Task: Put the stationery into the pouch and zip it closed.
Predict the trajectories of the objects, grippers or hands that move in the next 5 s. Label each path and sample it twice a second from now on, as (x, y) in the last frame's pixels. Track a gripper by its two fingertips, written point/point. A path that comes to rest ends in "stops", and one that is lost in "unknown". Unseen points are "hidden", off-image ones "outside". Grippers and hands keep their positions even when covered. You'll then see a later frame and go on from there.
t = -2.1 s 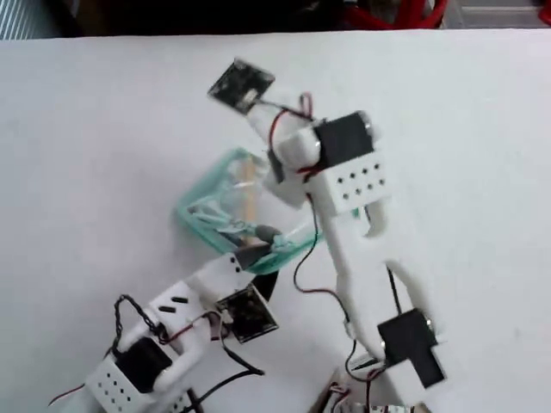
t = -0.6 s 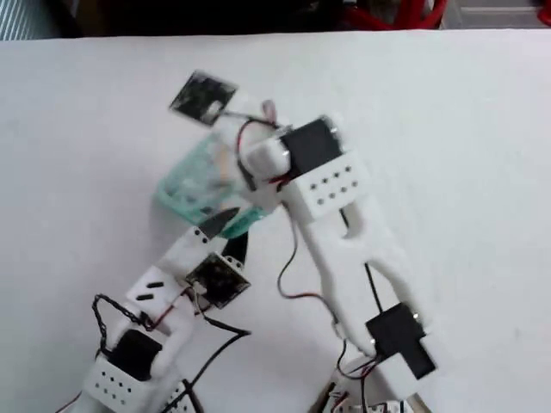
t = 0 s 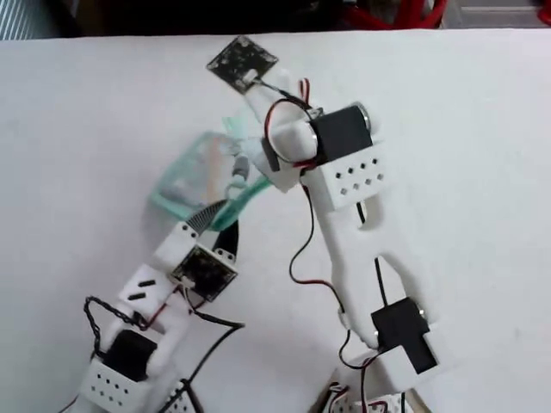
clear pouch with teal trim: (220, 176) (241, 200) (251, 213) (250, 233) (250, 237) (250, 237) (250, 237) (250, 237) (245, 205) (231, 162) (222, 150)
yellow pen: (214, 173) (230, 188) (236, 194) (241, 210) (242, 213) (242, 213) (242, 213) (242, 213) hidden hidden hidden
dark pen: (191, 203) (211, 224) (215, 231) (212, 239) (212, 241) (212, 241) (212, 241) (212, 241) (211, 219) (200, 182) hidden
teal and white glue stick: (191, 170) (205, 179) (208, 181) (209, 186) (209, 188) (209, 188) (209, 188) (209, 188) (203, 169) (191, 148) hidden
left gripper: (228, 200)/(238, 211) (259, 231)/(265, 244) (258, 241)/(287, 278) (234, 239)/(258, 281) (108, 200)/(147, 226) (65, 206)/(114, 225) (65, 206)/(117, 223) (65, 206)/(119, 221) (83, 203)/(140, 215) (184, 193)/(232, 219) (208, 182)/(259, 232)
right gripper: (238, 149)/(244, 143) (251, 157)/(257, 150) (272, 179)/(279, 173) (258, 210)/(271, 199) (211, 245)/(233, 229) (199, 256)/(222, 237) (195, 254)/(216, 237) (200, 244)/(209, 237) (218, 188)/(226, 181) (215, 135)/(223, 130) (206, 140)/(214, 134)

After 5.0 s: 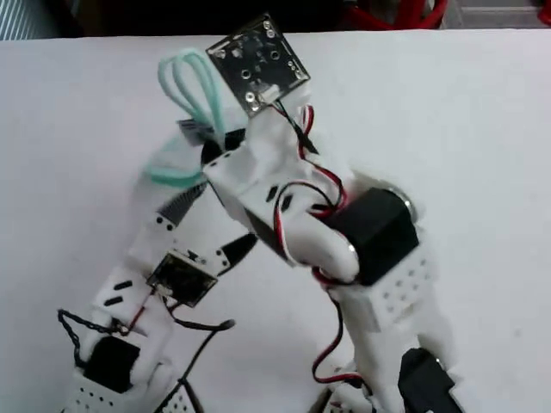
clear pouch with teal trim: (222, 150) (214, 150) (217, 175) (223, 167) (225, 168) (215, 163) (214, 160) (221, 169) (218, 170) (204, 160) (190, 150)
left gripper: (208, 182)/(259, 232) (181, 169)/(236, 205) (166, 172)/(232, 206) (191, 183)/(249, 221) (195, 176)/(246, 209) (195, 171)/(215, 180) (198, 169)/(213, 176) (203, 181)/(218, 191) (201, 184)/(216, 195) (188, 173)/(204, 183) (176, 162)/(193, 171)
right gripper: (206, 140)/(214, 134) (208, 142)/(217, 136) (232, 128)/(240, 124) (224, 119)/(234, 115) (207, 121)/(215, 116) (186, 133)/(195, 128) (219, 96)/(228, 92) (262, 47)/(273, 41) (306, 52)/(326, 44) (268, 107)/(291, 93) (230, 161)/(257, 142)

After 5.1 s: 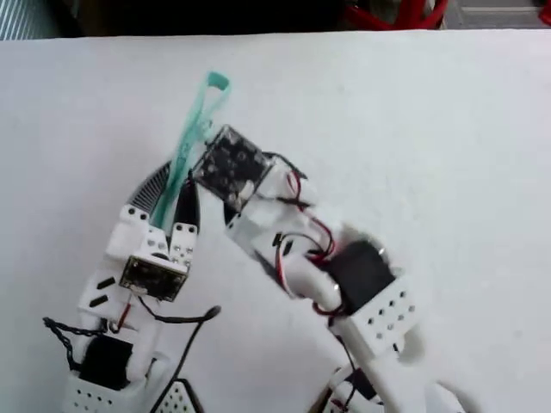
clear pouch with teal trim: (187, 148) (187, 148) (187, 150) (186, 150) (202, 167) (219, 185) (212, 174) (208, 153) (206, 119) (209, 116) (219, 159)
left gripper: (173, 160)/(190, 169) (173, 160)/(190, 168) (174, 161)/(190, 169) (173, 162)/(190, 169) (187, 181)/(203, 188) (201, 200)/(215, 207) (195, 185)/(210, 192) (194, 159)/(209, 165) (201, 116)/(214, 121) (205, 99)/(219, 107) (205, 123)/(225, 139)
right gripper: (222, 172)/(250, 152) (212, 169)/(243, 148) (198, 151)/(229, 132) (197, 146)/(211, 132) (242, 119)/(253, 108) (287, 91)/(295, 85) (306, 91)/(320, 85) (328, 107)/(344, 102) (355, 148)/(367, 145) (372, 173)/(382, 172) (375, 177)/(385, 176)

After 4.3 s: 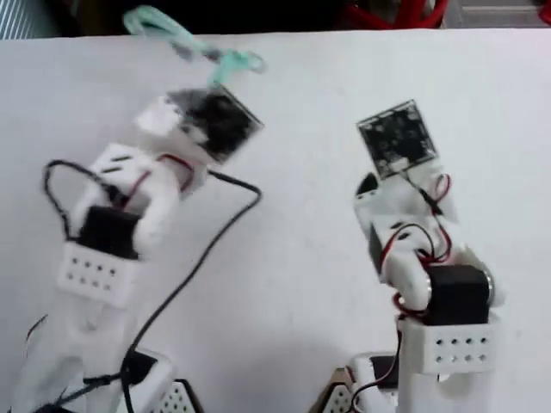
clear pouch with teal trim: (205, 99) (215, 142) (224, 184) (234, 227) stops
left gripper: (205, 89)/(217, 95) (205, 113)/(223, 126) (205, 137)/(228, 158) (205, 161)/(234, 189) (100, 216)/(130, 219) (116, 202)/(139, 203) (145, 224)/(164, 225) (155, 261)/(174, 263) (155, 266)/(174, 268) stops
right gripper: (371, 172)/(381, 170) (374, 176)/(384, 174) (377, 179)/(387, 178) (381, 182)/(389, 182) (398, 252)/(408, 250) (382, 242)/(390, 241) (344, 234)/(352, 232) (342, 268)/(350, 267) (342, 284)/(350, 281) stops

